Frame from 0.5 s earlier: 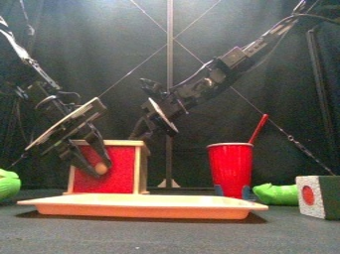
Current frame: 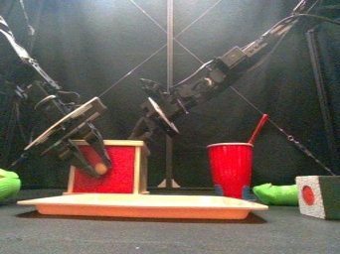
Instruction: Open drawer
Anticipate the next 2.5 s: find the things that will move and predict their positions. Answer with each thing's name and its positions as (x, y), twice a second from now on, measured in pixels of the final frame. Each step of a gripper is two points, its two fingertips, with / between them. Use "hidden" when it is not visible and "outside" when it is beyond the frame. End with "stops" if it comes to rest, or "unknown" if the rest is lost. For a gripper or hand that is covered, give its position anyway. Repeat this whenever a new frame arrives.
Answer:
wooden drawer with red front: (108, 170) (104, 168) (99, 166) (94, 164) (91, 162) (90, 162)
left gripper: (97, 177)/(109, 166) (89, 175)/(103, 163) (83, 172)/(98, 159) (75, 169)/(92, 156) (72, 167)/(89, 154) (71, 166)/(88, 153)

